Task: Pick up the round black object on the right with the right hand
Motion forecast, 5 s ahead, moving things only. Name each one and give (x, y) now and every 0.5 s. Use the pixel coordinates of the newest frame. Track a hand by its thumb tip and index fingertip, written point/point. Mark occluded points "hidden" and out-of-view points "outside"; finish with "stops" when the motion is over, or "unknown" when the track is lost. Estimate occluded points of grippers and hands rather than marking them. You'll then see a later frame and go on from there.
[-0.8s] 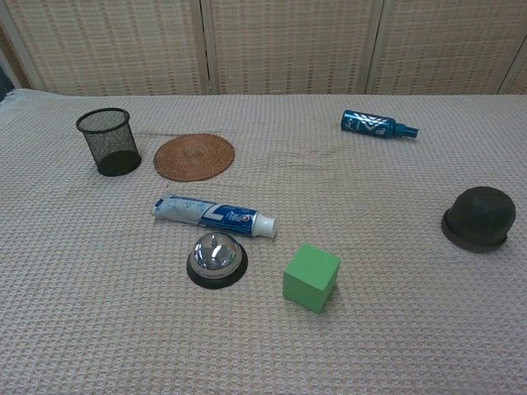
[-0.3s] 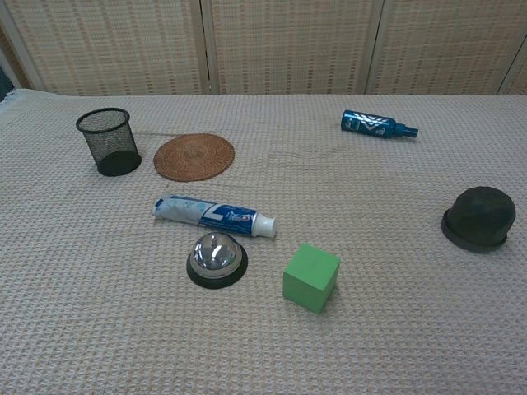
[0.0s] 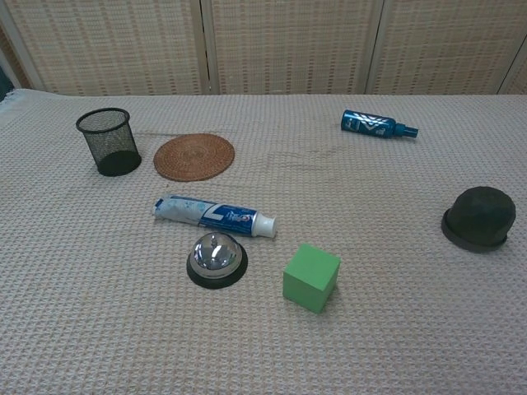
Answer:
black dice cup cover: (481, 216) (481, 216) (481, 216) (481, 216) (485, 218) (496, 210) (483, 128) (525, 146) (525, 121) (524, 125) (505, 195)
round black dice tray: (474, 229) (474, 229) (474, 229) (475, 229) (480, 231) (493, 222) (473, 137) (525, 153) (521, 127) (515, 131) (502, 206)
right robot hand: outside (525, 197)/(517, 141) (515, 222)/(466, 165) (507, 237)/(433, 182) (507, 235)/(441, 196) (512, 225)/(463, 202) (506, 156)/(442, 107) (525, 171)/(501, 124) (525, 142)/(497, 91) (525, 143)/(492, 94) (520, 212)/(473, 181)

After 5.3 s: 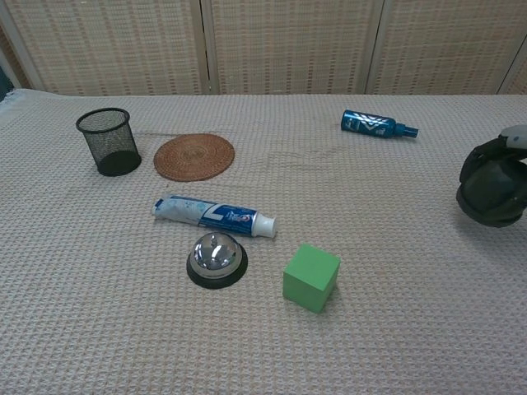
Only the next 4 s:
black dice cup cover: (492, 191) (481, 203) (483, 206) (483, 206) (484, 206) (487, 207) (500, 199) (525, 207) hidden
round black dice tray: (490, 203) (477, 216) (477, 217) (477, 217) (477, 218) (479, 220) (472, 218) stops
right robot hand: (511, 208)/(461, 180) (497, 220)/(449, 196) (505, 221)/(448, 181) (501, 224)/(455, 163) (506, 223)/(464, 172) (510, 218)/(473, 179) (506, 207)/(469, 165) outside outside

